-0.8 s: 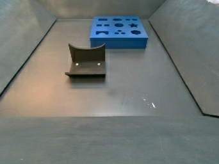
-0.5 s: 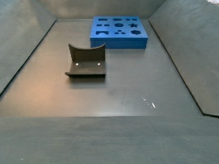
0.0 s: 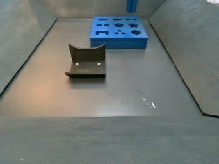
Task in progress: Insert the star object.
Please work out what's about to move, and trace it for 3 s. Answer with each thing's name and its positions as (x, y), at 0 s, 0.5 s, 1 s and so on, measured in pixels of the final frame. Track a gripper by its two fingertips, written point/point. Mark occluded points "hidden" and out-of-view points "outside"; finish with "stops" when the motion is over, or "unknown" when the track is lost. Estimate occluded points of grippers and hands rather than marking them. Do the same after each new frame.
blue star peg: (132, 1) (135, 6) (136, 11) (135, 14) (135, 16) (137, 19) (138, 21)
robot gripper: outside (133, 6)/(143, 7) (132, 9)/(142, 10) (131, 11)/(140, 12) (131, 14)/(140, 14) (132, 17)/(142, 17) (134, 19)/(143, 19)

